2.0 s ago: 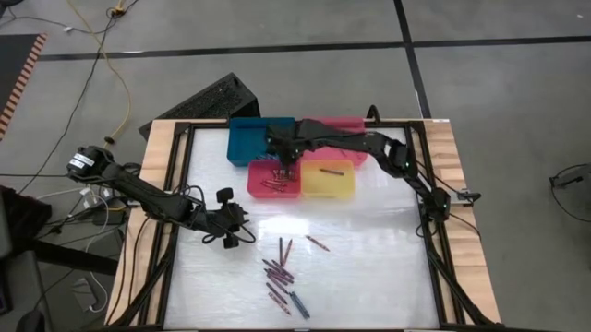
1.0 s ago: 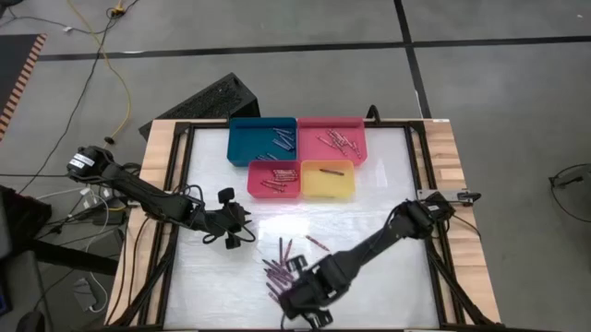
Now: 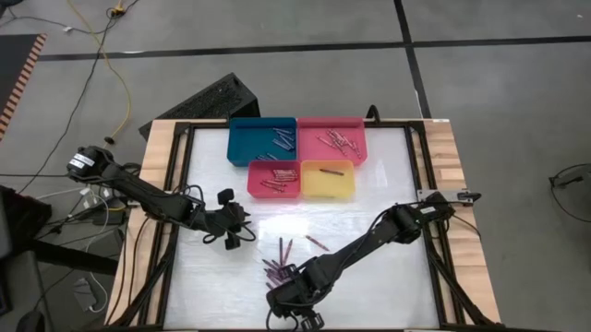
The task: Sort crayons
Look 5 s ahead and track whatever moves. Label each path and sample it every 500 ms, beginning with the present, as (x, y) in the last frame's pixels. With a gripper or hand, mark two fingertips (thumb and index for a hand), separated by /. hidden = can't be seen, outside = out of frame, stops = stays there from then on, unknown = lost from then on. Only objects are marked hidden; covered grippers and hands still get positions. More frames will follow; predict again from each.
robot's right gripper: (295, 311)/(293, 307) (289, 316)/(287, 312) (294, 314)/(292, 310) (296, 313)/(294, 310) (296, 312)/(293, 309) (294, 306)/(293, 306) (292, 303)/(292, 303) (291, 293)/(291, 293) (289, 302)/(289, 302) (294, 305)/(294, 305) (295, 310)/(295, 310)

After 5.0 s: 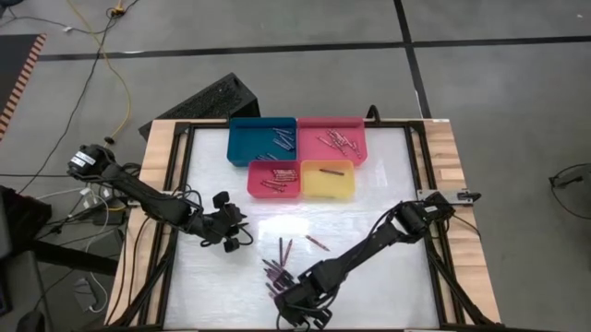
blue crayon: hidden hidden hidden hidden (331, 272) (342, 264) (349, 257) (356, 252) stops
robot's right gripper: (295, 310)/(295, 310) (295, 312)/(295, 312) (302, 296)/(302, 296) (320, 279)/(320, 279) (376, 247)/(376, 247) (383, 253)/(383, 253) (384, 255)/(384, 255) (379, 250)/(379, 250) (384, 252)/(384, 252) (384, 255)/(386, 254) (376, 260)/(381, 256)

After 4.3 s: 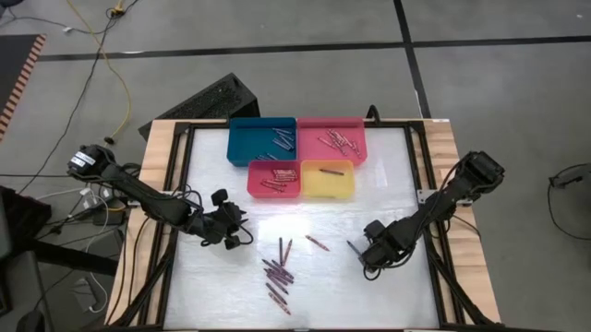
robot's right gripper: (382, 253)/(384, 252) (379, 262)/(382, 259) (374, 257)/(379, 252) (376, 256)/(381, 252) (381, 254)/(381, 254) (374, 243)/(374, 243) (344, 199)/(344, 199) (333, 172)/(333, 172) (335, 179)/(335, 178) (295, 134)/(295, 134) (274, 132)/(274, 131)

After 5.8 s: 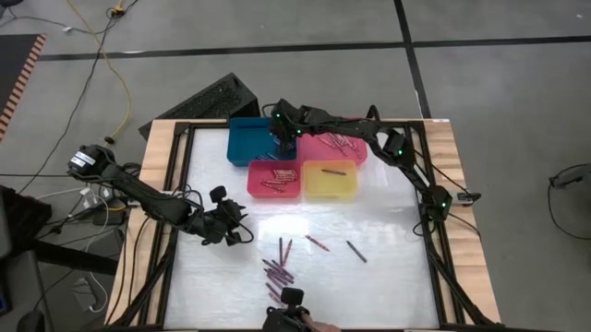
robot's right gripper: (279, 138)/(279, 137) (283, 134)/(283, 134) (282, 136)/(283, 134) (282, 136)/(282, 133) (303, 151)/(304, 149) (326, 195)/(327, 191) (361, 223)/(363, 221) (354, 244)/(356, 242) (355, 252)/(357, 250) stops

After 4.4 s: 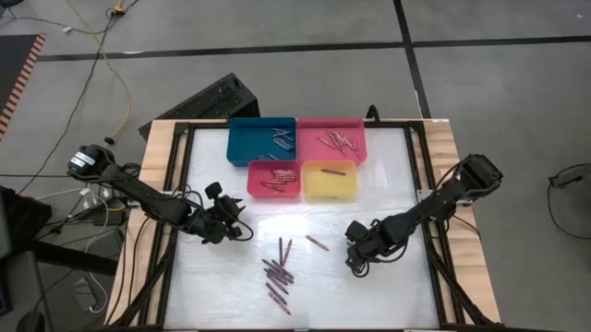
blue crayon: hidden hidden hidden hidden (296, 133) (281, 125) (281, 138) stops
human hand: outside outside outside outside outside outside (289, 330)/(294, 324) (294, 330)/(300, 322) (300, 330)/(307, 320) outside outside
robot's right gripper: (357, 253)/(358, 251) (359, 252)/(359, 251) (338, 236)/(338, 236) (299, 188)/(299, 188) (293, 139)/(293, 139) (282, 123)/(282, 123) (270, 117)/(271, 117) (273, 124)/(273, 124) (281, 130)/(281, 130) (281, 137)/(283, 135) (289, 137)/(291, 133)

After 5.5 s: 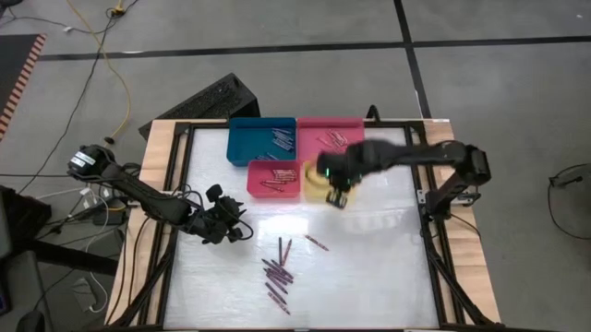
robot's right gripper: (335, 184)/(336, 181) (324, 228)/(325, 225) (318, 236)/(320, 233) (314, 243)/(316, 240) (316, 248)/(317, 245) (321, 227)/(322, 223) (324, 218)/(326, 207) (328, 220)/(329, 210) (330, 230)/(331, 221) (338, 214)/(338, 205) (338, 215)/(339, 207)

